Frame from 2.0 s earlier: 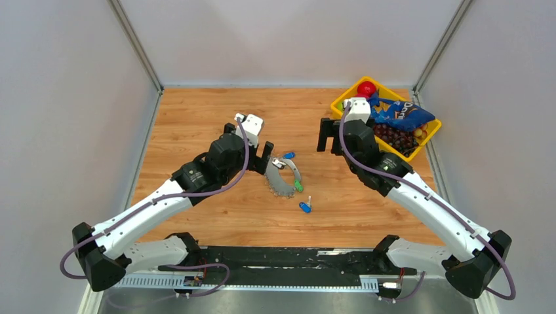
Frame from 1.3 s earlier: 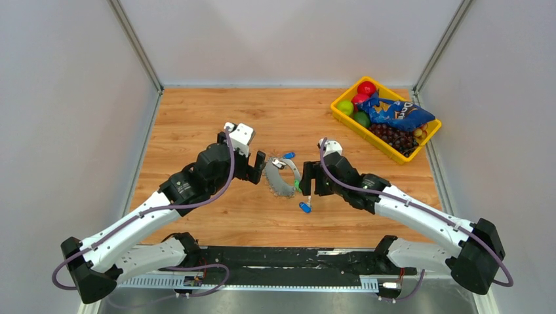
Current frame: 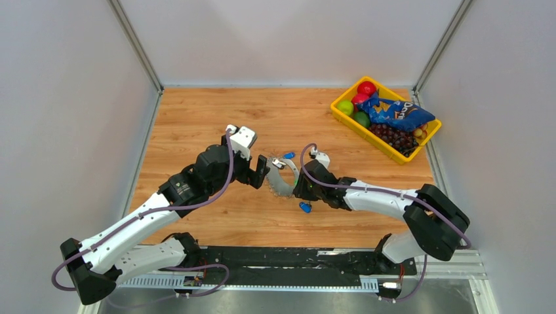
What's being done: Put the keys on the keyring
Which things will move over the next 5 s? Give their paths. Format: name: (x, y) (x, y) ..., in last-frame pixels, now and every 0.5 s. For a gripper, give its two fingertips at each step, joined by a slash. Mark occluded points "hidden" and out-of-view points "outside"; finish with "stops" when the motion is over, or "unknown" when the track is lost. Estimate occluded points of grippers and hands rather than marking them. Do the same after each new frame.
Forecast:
large metal keyring with tagged keys: (282, 177) (282, 177) (282, 177) (282, 176) (284, 185) (289, 200) (290, 187) (288, 199) (287, 198) (277, 187) (280, 200)
robot's left gripper: (246, 155)/(268, 168) (246, 155)/(268, 168) (246, 155)/(268, 168) (246, 155)/(268, 168) (252, 158)/(272, 174) (257, 163)/(272, 184) (262, 163)/(271, 190) (271, 166)/(275, 194) (275, 173)/(276, 189) (275, 181)/(275, 187) (271, 172)/(271, 192)
robot's right gripper: (294, 192)/(300, 192) (292, 195)/(298, 196) (293, 195)/(295, 196) (293, 193)/(293, 193) (286, 179)/(286, 179) (290, 179)/(290, 179) (295, 175)/(295, 175) (289, 179)/(289, 179) (286, 178)/(286, 178) (281, 176)/(281, 176) (280, 180)/(280, 180)

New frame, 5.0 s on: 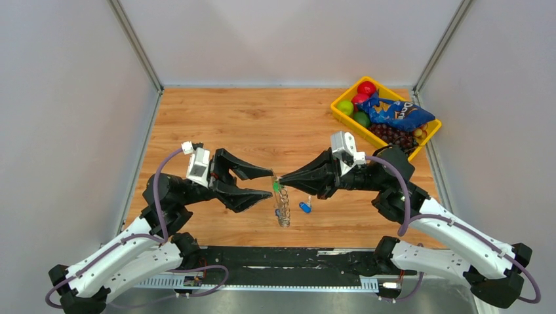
large metal keyring with tagged keys: (281, 200) (278, 201) (276, 188) (275, 192) (275, 190) (276, 189) (277, 189) (276, 189) (276, 203) (267, 197) (268, 204)
robot's left gripper: (271, 172)/(271, 192) (271, 172)/(272, 190) (264, 169)/(267, 188) (267, 172)/(268, 189) (269, 172)/(270, 189) (270, 172)/(270, 187) (270, 175)/(270, 182) (270, 178)/(270, 178) (272, 182)/(272, 182) (264, 183)/(264, 183) (264, 190)/(264, 190)
robot's right gripper: (280, 179)/(280, 179) (276, 178)/(276, 178) (276, 175)/(276, 175) (276, 174)/(276, 174) (273, 173)/(273, 173) (272, 174)/(272, 174) (270, 176)/(270, 176) (270, 178)/(270, 178) (273, 189)/(274, 180) (284, 193)/(285, 182) (274, 190)/(274, 182)

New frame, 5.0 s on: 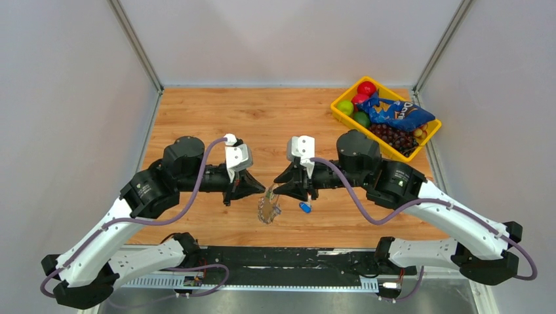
robot's left gripper: (264, 190)/(264, 190) (262, 189)/(262, 189) (261, 190)/(261, 190) (261, 190)/(261, 190) (255, 182)/(258, 200) (258, 176)/(261, 198) (258, 170)/(260, 191) (261, 172)/(262, 188) (265, 176)/(266, 186) (266, 177)/(266, 186) (265, 180)/(265, 182)
robot's right gripper: (274, 190)/(274, 182) (268, 191)/(269, 185) (266, 190)/(267, 185) (263, 189)/(263, 189) (267, 191)/(267, 191) (274, 182)/(274, 182) (271, 186)/(271, 186) (272, 182)/(272, 182) (266, 185)/(266, 185) stops

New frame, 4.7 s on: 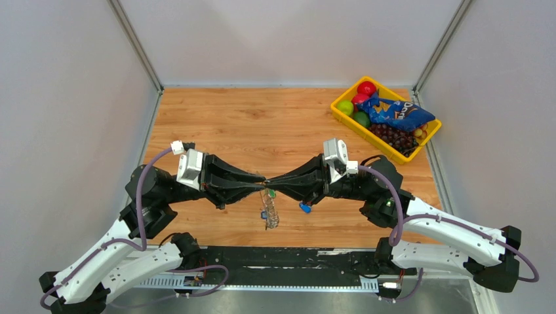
robot's right gripper: (266, 183)/(266, 183) (266, 184)/(266, 184) (265, 184)/(265, 184) (266, 185)/(266, 181) (286, 179)/(293, 160) (297, 184)/(312, 173) (310, 207)/(321, 204) (311, 212)/(317, 212) (309, 210)/(314, 211) stops

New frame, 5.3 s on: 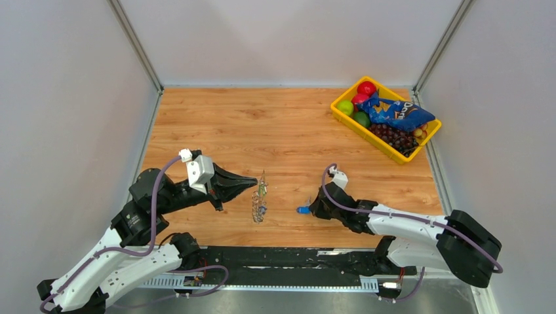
large metal keyring with tagged keys: (260, 199) (264, 197) (262, 193) (258, 184) (257, 182) (258, 181) (256, 180) (254, 179) stops
key with blue tag: (305, 208) (300, 193) (294, 192) (282, 185) (272, 177) (262, 174) (259, 173) (258, 171) (257, 169) stops
robot's left gripper: (257, 181)/(257, 181) (260, 182)/(260, 182) (258, 175)/(258, 175) (253, 165)/(253, 165) (252, 164)/(252, 164) (252, 163)/(252, 163) (251, 163)/(251, 163) stops
robot's right gripper: (310, 208)/(310, 208) (302, 190)/(302, 190) (296, 189)/(296, 189) (283, 178)/(283, 178) (268, 174)/(268, 174) (260, 165)/(260, 165) (256, 166)/(256, 166) (255, 164)/(255, 164) stops

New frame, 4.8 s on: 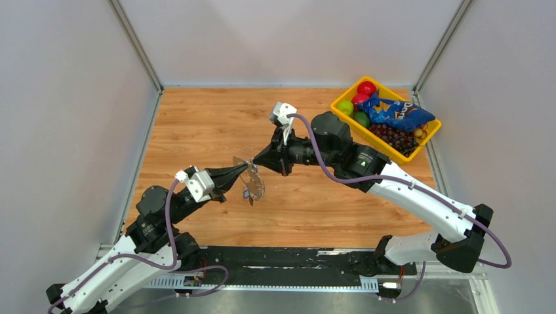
large metal keyring with tagged keys: (250, 180) (252, 180) (253, 181) (253, 181) (253, 184) (256, 187) (257, 193) (254, 190) (252, 193) (256, 192) (262, 198)
key with blue tag: (254, 167) (255, 169) (256, 170) (255, 171) (255, 176) (259, 180) (257, 182) (258, 182) (255, 183) (261, 185) (266, 190)
robot's left gripper: (248, 165)/(248, 165) (249, 166)/(249, 166) (249, 166)/(249, 166) (248, 165)/(248, 165) (246, 165)/(246, 165) (251, 168)/(251, 168) (250, 172)/(250, 172) (248, 171)/(248, 171) (248, 171)/(248, 171) (246, 171)/(246, 171) (242, 169)/(245, 181)
robot's right gripper: (254, 159)/(254, 159) (258, 160)/(258, 160) (260, 161)/(260, 161) (257, 163)/(257, 163) (260, 170)/(263, 160) (272, 174)/(273, 158) (263, 173)/(262, 161) (257, 180)/(256, 170) (256, 176)/(256, 167) (253, 174)/(253, 174) (256, 177)/(256, 177)

